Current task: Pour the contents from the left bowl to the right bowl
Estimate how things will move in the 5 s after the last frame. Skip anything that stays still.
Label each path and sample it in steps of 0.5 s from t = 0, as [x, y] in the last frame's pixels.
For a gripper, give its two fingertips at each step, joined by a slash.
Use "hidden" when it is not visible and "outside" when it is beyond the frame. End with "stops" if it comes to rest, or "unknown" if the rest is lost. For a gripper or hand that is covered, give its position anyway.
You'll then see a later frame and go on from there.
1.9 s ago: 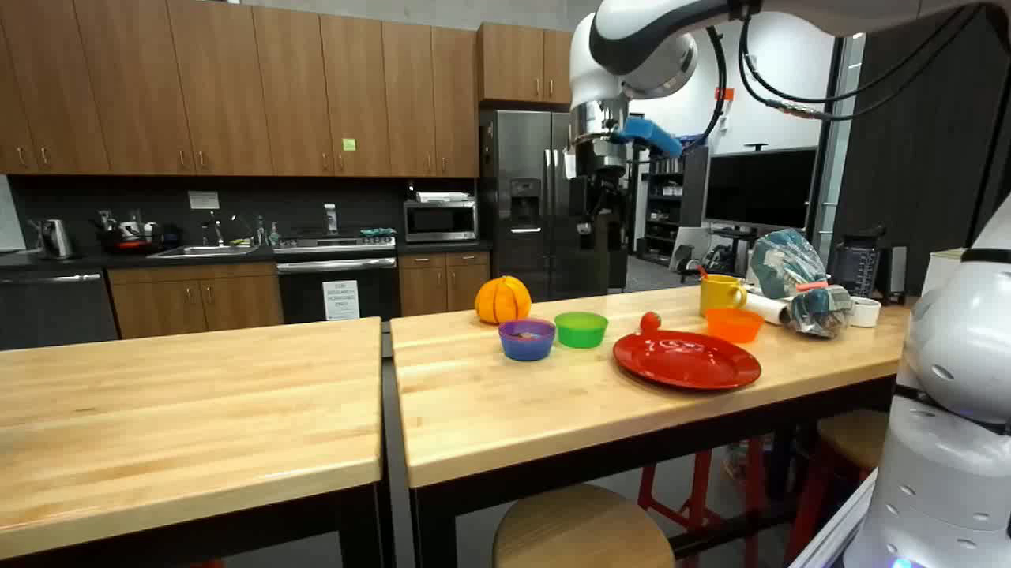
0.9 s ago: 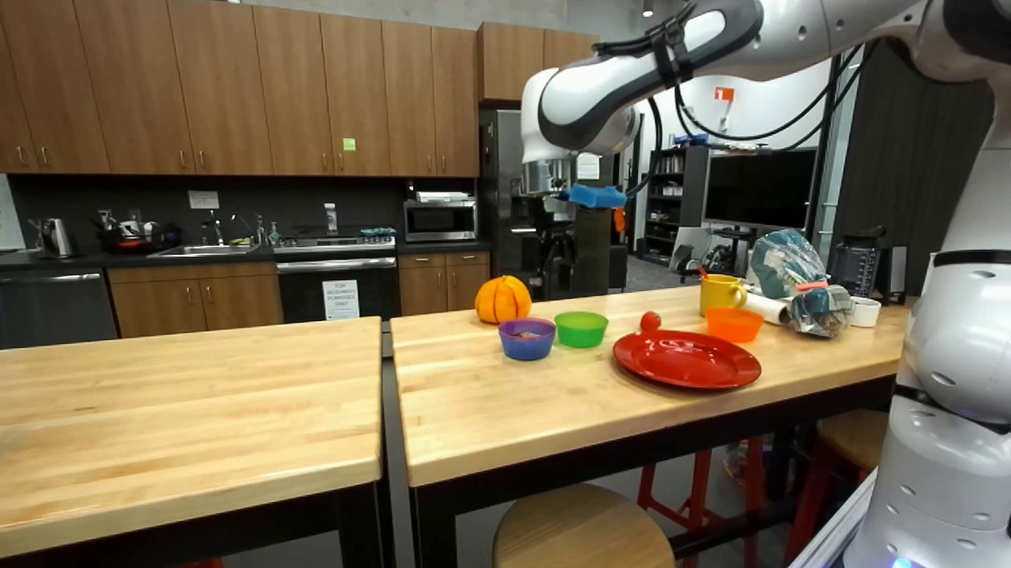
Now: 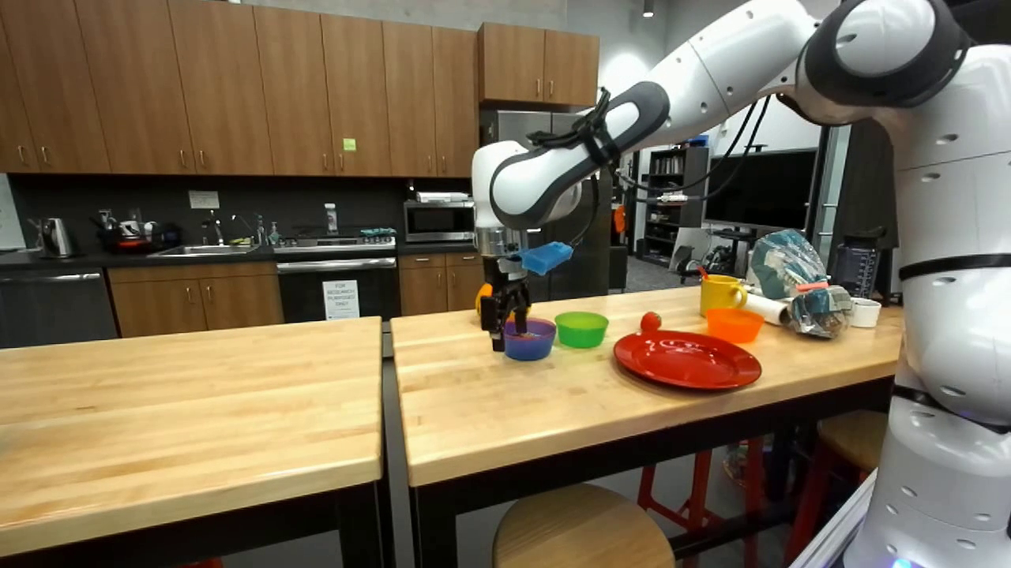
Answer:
blue-purple bowl: [528, 339] [528, 339] [528, 339] [530, 334] [538, 321] [545, 308] [550, 298] stops
small brown food pieces: [526, 336] [526, 336] [526, 336] [529, 333] hidden hidden hidden hidden hidden hidden [575, 322]
gripper: [521, 333]/[501, 350] [520, 342]/[504, 357] [518, 348]/[513, 352] [519, 333]/[517, 334] [520, 306]/[519, 307] [535, 291]/[533, 291] [540, 290]/[539, 289] [541, 288]/[540, 287] [546, 285]/[545, 284] stops

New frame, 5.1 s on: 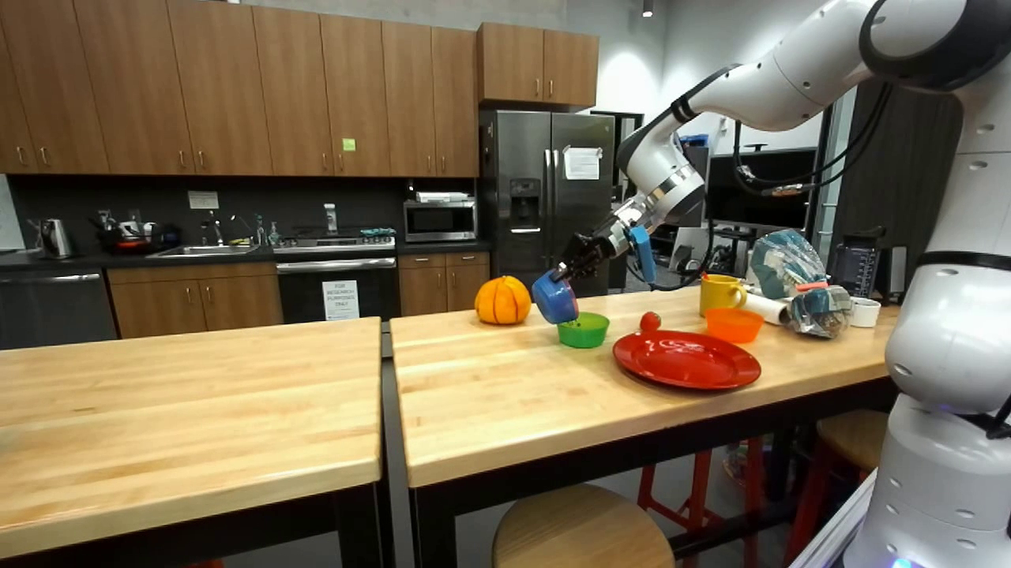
blue-purple bowl: [554, 297] [564, 292] [562, 290] [561, 290] [565, 289] [570, 287] [572, 282] [572, 275] [571, 271] [566, 264] [548, 271]
gripper: [552, 284]/[552, 282] [562, 278]/[561, 277] [562, 277]/[561, 275] [562, 275]/[562, 273] [568, 272]/[568, 271] [575, 271]/[575, 269] [578, 266]/[578, 265] [580, 259]/[580, 257] [579, 254]/[580, 252] [574, 252]/[575, 251] [544, 253]/[543, 252]

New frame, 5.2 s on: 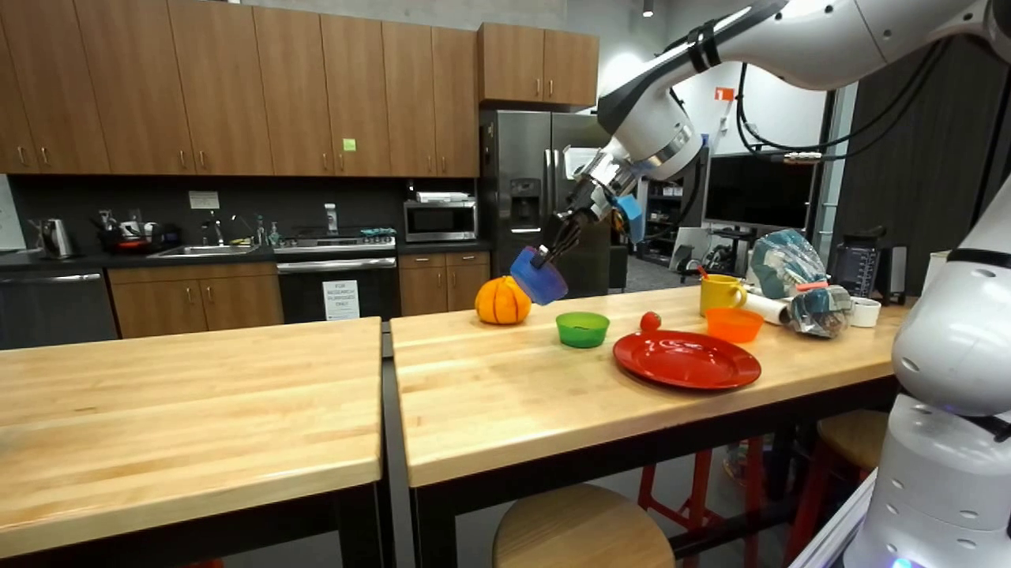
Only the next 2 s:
blue-purple bowl: [539, 276] [556, 303] [554, 327] [548, 338] [546, 345]
gripper: [534, 269]/[534, 268] [551, 301]/[550, 302] [548, 331]/[548, 332] [545, 340]/[544, 342] [538, 329]/[535, 341]

